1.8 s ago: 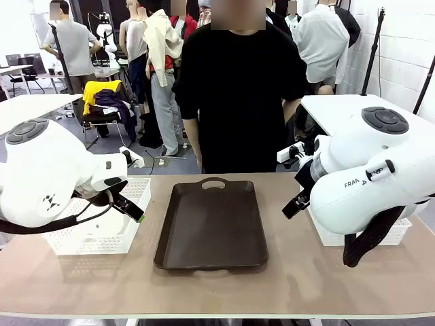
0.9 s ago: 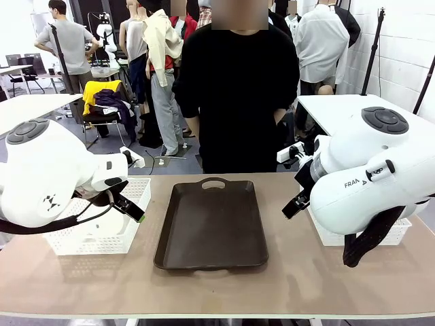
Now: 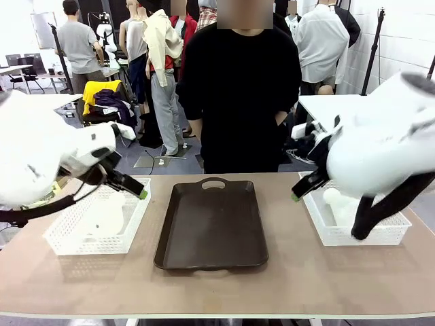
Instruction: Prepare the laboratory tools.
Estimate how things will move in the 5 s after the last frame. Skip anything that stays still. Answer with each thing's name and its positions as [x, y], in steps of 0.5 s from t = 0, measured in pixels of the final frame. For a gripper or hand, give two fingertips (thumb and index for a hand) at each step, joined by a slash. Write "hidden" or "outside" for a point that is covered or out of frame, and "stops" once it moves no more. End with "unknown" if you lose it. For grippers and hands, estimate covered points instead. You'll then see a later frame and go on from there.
hand on the left: outside outside outside [203, 175]/[200, 182] [204, 176]/[201, 183] [204, 176]/[201, 183] [204, 175]/[201, 183] [204, 175]/[200, 183] [200, 175]/[197, 183] [194, 175]/[191, 182] [190, 175]/[187, 182]
hand on the right: outside outside outside [281, 173]/[284, 181] [291, 174]/[297, 181] [297, 161]/[305, 172] [303, 148]/[313, 162] [307, 141]/[318, 159] [304, 141]/[316, 160] [302, 140]/[313, 160] [299, 140]/[310, 159]
robot's left gripper: [145, 198]/[122, 189] [119, 167]/[106, 177] [115, 161]/[111, 184] [115, 162]/[110, 186] [94, 146]/[104, 177] [79, 139]/[95, 172] stops
robot's right gripper: [318, 186]/[294, 199] [340, 172]/[330, 165] [333, 186]/[333, 166] [334, 182]/[333, 162] [347, 175]/[352, 147] [357, 170]/[364, 141] [356, 169]/[365, 141] [356, 169]/[365, 141] [356, 169]/[365, 141] [359, 171]/[365, 143] [369, 145]/[353, 133]

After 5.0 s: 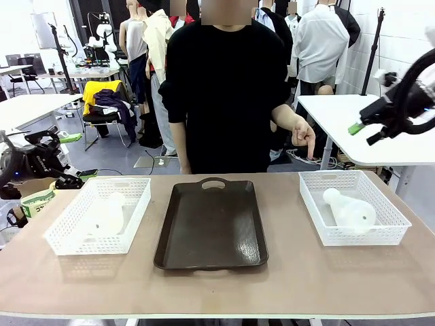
hand on the left: [190, 175]/[187, 182] [190, 175]/[187, 182] [191, 175]/[188, 182] [193, 175]/[190, 182] [196, 175]/[191, 182] [198, 175]/[193, 182] [200, 175]/[195, 182] [201, 175]/[196, 182] [202, 175]/[197, 182] [203, 175]/[198, 182] [205, 168]/[200, 176]
hand on the right: [299, 140]/[310, 159] [296, 140]/[307, 159] [297, 140]/[307, 160] [289, 152]/[298, 167] [281, 164]/[288, 175] [275, 173]/[280, 181] [276, 173]/[281, 181] stops
robot's right gripper: [369, 145]/[353, 133] [350, 155]/[324, 158] [349, 179]/[322, 183] [343, 189]/[317, 192] [347, 194]/[320, 197] [351, 197]/[324, 200] [346, 201]/[325, 203] stops

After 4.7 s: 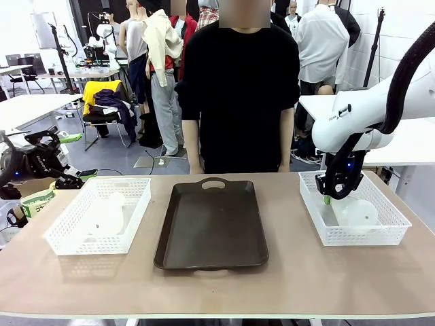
translucent plastic conical flask: [353, 210] [358, 200] [363, 189] [368, 179] [365, 178] [361, 176] [351, 174] [312, 170] [269, 186] [253, 192] [245, 195]
hand on the left: [203, 175]/[198, 182] [205, 164]/[200, 172] [208, 154]/[203, 163] [210, 144]/[205, 153] [209, 147]/[202, 158] [208, 150]/[200, 163] [207, 153]/[197, 167] [205, 153]/[195, 166] [189, 150]/[181, 152] [187, 139]/[172, 126] [188, 126]/[166, 99]
robot's right gripper: [342, 202]/[328, 203] [343, 201]/[329, 202] [353, 183]/[337, 184] [356, 166]/[340, 167] [358, 166]/[341, 167] [357, 166]/[340, 168] [339, 155]/[323, 157] [300, 150]/[284, 152] [249, 171]/[235, 175] [232, 187]/[219, 191] [228, 183]/[214, 186]

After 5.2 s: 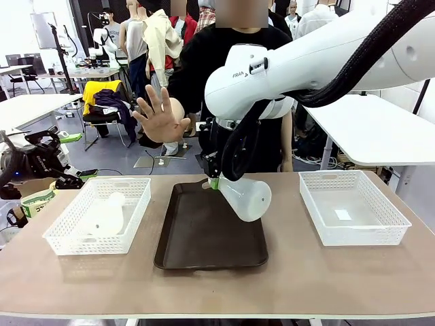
translucent plastic conical flask: [242, 196] [242, 196] [242, 196] [242, 196] [242, 196] [242, 196] [237, 194] [230, 190] [209, 183] [201, 176] [201, 176]
hand on the left: [189, 120]/[164, 88] [176, 137]/[163, 96] [170, 150]/[162, 116] [180, 153]/[154, 172] [175, 161]/[149, 170] [169, 154]/[166, 170] [176, 158]/[181, 171] [194, 170]/[190, 176] [188, 173]/[184, 180] [183, 175]/[179, 182] [178, 174]/[174, 182]
hand on the right: [281, 173]/[285, 180] [280, 172]/[284, 180] [279, 172]/[283, 179] [282, 173]/[286, 180] [284, 173]/[289, 180] [284, 173]/[289, 180] [282, 173]/[287, 180] [279, 173]/[283, 180] [273, 173]/[277, 180] [265, 173]/[269, 181] [260, 173]/[264, 181]
robot's right gripper: [228, 184]/[214, 187] [228, 184]/[214, 187] [228, 184]/[214, 187] [228, 184]/[214, 187] [228, 184]/[214, 187] [228, 184]/[214, 187] [228, 184]/[214, 187] [216, 179]/[204, 183] [186, 165]/[180, 171] [179, 156]/[175, 161] [181, 157]/[178, 163]

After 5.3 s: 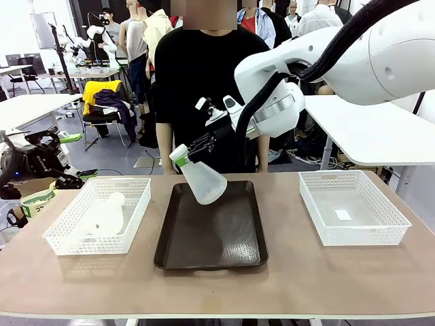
translucent plastic conical flask: [201, 177] [203, 179] [198, 170] [200, 176] [203, 180] [202, 181] [201, 183] stops
robot's right gripper: [180, 158]/[177, 163] [186, 159]/[183, 164] [186, 148]/[184, 154] [190, 153]/[190, 158] [193, 158]/[193, 163] [193, 160]/[193, 165] [197, 158]/[197, 168] [202, 164]/[202, 173] [202, 164]/[202, 172] [202, 164]/[202, 173] [212, 164]/[211, 173]

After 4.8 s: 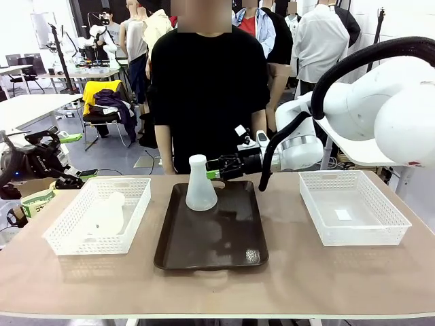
hand on the left: [175, 174]/[171, 182] [176, 174]/[172, 182] [176, 172]/[172, 180] [175, 164]/[169, 172] [173, 156]/[165, 163] [143, 155]/[122, 164] [138, 158]/[112, 170] [141, 158]/[116, 170] [143, 156]/[119, 170] [144, 157]/[121, 171] [146, 159]/[123, 169]
hand on the right: [254, 173]/[258, 181] [255, 173]/[259, 181] [257, 173]/[261, 181] [266, 173]/[270, 180] [275, 173]/[279, 180] [280, 173]/[284, 180] [282, 173]/[286, 180] stops
robot's left gripper: [81, 140]/[97, 172] [81, 140]/[97, 172] [81, 140]/[97, 172] [81, 140]/[97, 172] [81, 140]/[97, 172] [81, 140]/[97, 172] [81, 140]/[97, 172] [81, 140]/[97, 172] [80, 120]/[91, 151] [100, 131]/[89, 153] [118, 165]/[91, 178]
robot's right gripper: [206, 166]/[206, 175] [228, 159]/[225, 167] [246, 153]/[241, 160] stops

